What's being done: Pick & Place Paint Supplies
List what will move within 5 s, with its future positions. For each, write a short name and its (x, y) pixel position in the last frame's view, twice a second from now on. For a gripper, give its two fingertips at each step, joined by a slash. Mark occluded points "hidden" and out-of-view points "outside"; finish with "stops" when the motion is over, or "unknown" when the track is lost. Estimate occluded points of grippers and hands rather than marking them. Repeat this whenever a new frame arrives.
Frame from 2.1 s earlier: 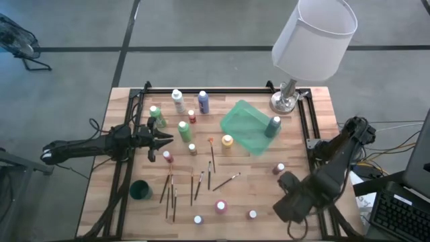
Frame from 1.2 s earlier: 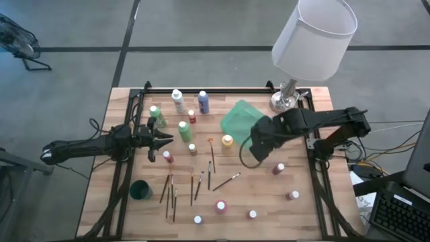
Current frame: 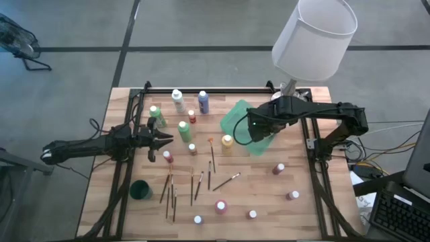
robot's right gripper: (266, 131)/(271, 128) (266, 134)/(270, 132) (270, 132)/(274, 131) (269, 130)/(274, 129) (267, 131)/(276, 128) (263, 124)/(271, 121) (259, 128)/(265, 125) (255, 139)/(257, 136) (235, 148)/(235, 148) (219, 175)/(219, 175) (226, 192)/(225, 189)

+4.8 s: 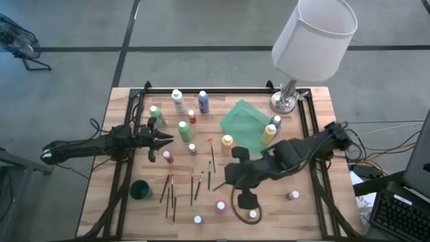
pink paint bottle: (220, 206) (220, 206) (220, 206) hidden hidden hidden hidden hidden hidden hidden (238, 175)
robot's left gripper: (174, 139)/(174, 142) (174, 139)/(174, 142) (174, 139)/(174, 142) (174, 139)/(174, 142) (174, 139)/(174, 142) (174, 139)/(174, 142) (174, 139)/(174, 142) (174, 139)/(174, 142) (169, 128)/(169, 132) (161, 121)/(161, 125) (170, 129)/(170, 132)
robot's right gripper: (227, 183)/(227, 183) (225, 201)/(224, 191) (223, 204)/(222, 191) (222, 206)/(221, 192) (222, 210)/(221, 198) (221, 212)/(221, 198) (221, 210)/(221, 201) (221, 209)/(221, 203) (222, 205)/(223, 200) (230, 200)/(230, 194) (241, 177)/(244, 171)

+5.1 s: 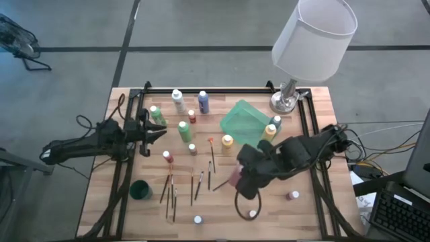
pink paint bottle: (238, 175) (251, 162) hidden hidden hidden hidden hidden hidden hidden hidden (262, 144)
robot's right gripper: (242, 172)/(245, 167) (256, 158)/(260, 154) (266, 141)/(270, 138) (263, 135)/(267, 132) (262, 134)/(266, 131) (261, 137)/(265, 134) (260, 140)/(264, 137) (262, 142)/(266, 139) (260, 141)/(266, 137) (259, 140)/(267, 134) (255, 133)/(261, 128)

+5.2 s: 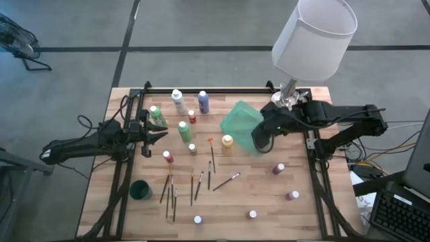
robot's right gripper: (254, 130)/(260, 125) (242, 127)/(246, 121) (228, 112)/(231, 103) (233, 90)/(236, 83) (261, 103)/(262, 97) (263, 121)/(265, 115) (263, 137)/(266, 133) (268, 153)/(271, 150) (274, 163)/(279, 157) (277, 163)/(282, 157) (273, 164)/(277, 157)

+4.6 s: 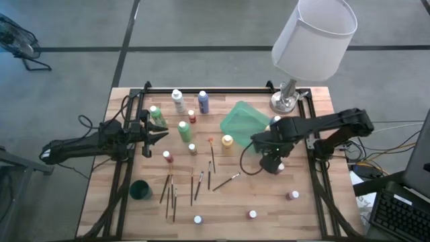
small maroon paint bottle: (278, 169) (278, 169) (278, 169) (278, 169) (278, 169) (278, 169) (279, 169) (266, 162) (250, 153) hidden hidden
robot's right gripper: (275, 162)/(280, 156) (272, 165)/(277, 157) (274, 167)/(278, 159) (275, 169)/(279, 161) (277, 171)/(281, 163) (277, 170)/(280, 164) (279, 170)/(282, 165) (278, 170)/(280, 165) (260, 163)/(262, 159) (250, 131)/(252, 128) (252, 122)/(254, 118)

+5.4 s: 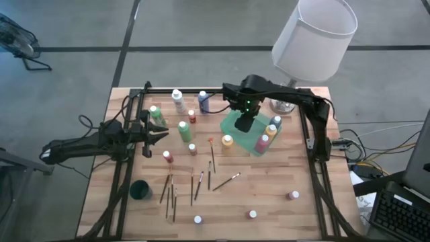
robot's right gripper: (249, 122)/(251, 118) (253, 121)/(255, 117) (264, 128)/(265, 125) (269, 131)/(270, 127) (268, 130)/(269, 126) (268, 128)/(269, 125) (267, 129)/(270, 124) (260, 124)/(264, 117) (242, 114)/(245, 108) (235, 134)/(236, 130) (245, 171)/(246, 167)

